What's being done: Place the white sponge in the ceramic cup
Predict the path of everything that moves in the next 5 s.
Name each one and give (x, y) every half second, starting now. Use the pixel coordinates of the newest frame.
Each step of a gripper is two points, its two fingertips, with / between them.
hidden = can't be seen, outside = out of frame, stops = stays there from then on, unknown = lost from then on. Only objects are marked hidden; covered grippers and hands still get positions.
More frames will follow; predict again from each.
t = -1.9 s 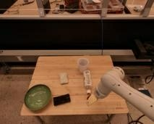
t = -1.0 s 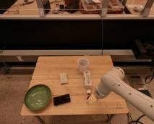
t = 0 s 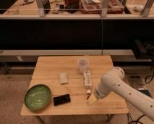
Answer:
robot's right gripper: (102, 94)/(89, 104) (99, 91)/(86, 100) (87, 81)/(74, 91) (86, 80)/(73, 90) (75, 77)/(61, 86) (73, 79)/(59, 86) (71, 77)/(58, 83) (70, 76)/(56, 82) (70, 75)/(57, 81) (68, 76)/(58, 80) (69, 77)/(60, 81)

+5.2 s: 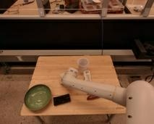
white sponge: (64, 78) (64, 78) (64, 78) (63, 78) (63, 78) (63, 78) (63, 78) (69, 78) (81, 77) (92, 76) (96, 69)
clear plastic bottle: (88, 81) (88, 81) (88, 81) (88, 81) (88, 81) (87, 81) (88, 81) (88, 81) (94, 81) (98, 81) (98, 81)
robot's right gripper: (70, 77)/(60, 81) (70, 78)/(60, 82) (68, 77)/(59, 82) (69, 77)/(60, 82) (70, 77)/(62, 82) (70, 77)/(62, 82) (68, 78)/(64, 80) (73, 79)/(69, 81) (85, 79)/(80, 80) (96, 79)/(92, 81) (99, 72)/(95, 73)

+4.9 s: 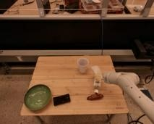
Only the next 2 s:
white sponge: (97, 71) (93, 59) (84, 56) (82, 57) (82, 58)
robot's right gripper: (100, 74)/(95, 76) (96, 62)/(92, 64) (88, 58)/(84, 61) (89, 56)/(80, 62) (91, 58)/(79, 65)

